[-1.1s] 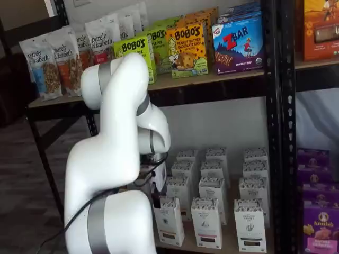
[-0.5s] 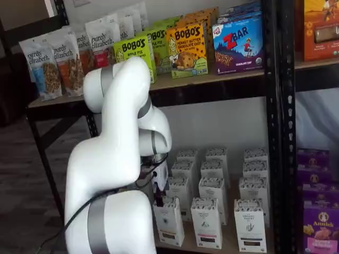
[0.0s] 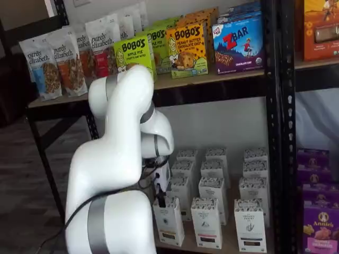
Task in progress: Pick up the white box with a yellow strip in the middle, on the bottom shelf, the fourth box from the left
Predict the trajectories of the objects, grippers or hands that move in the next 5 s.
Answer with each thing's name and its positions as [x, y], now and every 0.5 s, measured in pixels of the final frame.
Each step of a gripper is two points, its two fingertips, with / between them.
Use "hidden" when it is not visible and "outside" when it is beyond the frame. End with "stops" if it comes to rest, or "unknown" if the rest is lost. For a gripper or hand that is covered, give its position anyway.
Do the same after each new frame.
gripper: [163, 201]/[168, 186] [166, 202]/[171, 187] [168, 204]/[173, 190] [168, 207]/[173, 193] [169, 210]/[174, 196] [169, 211]/[173, 197] [169, 211]/[173, 199] [169, 210]/[172, 200] [169, 209]/[172, 199] [168, 207]/[170, 199] [164, 210]/[167, 202]

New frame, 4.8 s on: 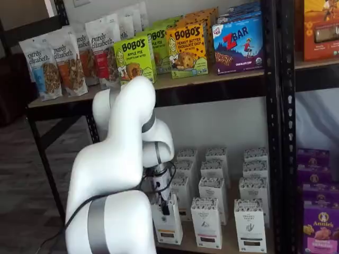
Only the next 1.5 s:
white box with yellow strip: [167, 220] [163, 226] [164, 231] [163, 230]
gripper: [166, 208]/[168, 200] [162, 214]/[164, 206] [162, 218]/[165, 209] [161, 214]/[164, 205]

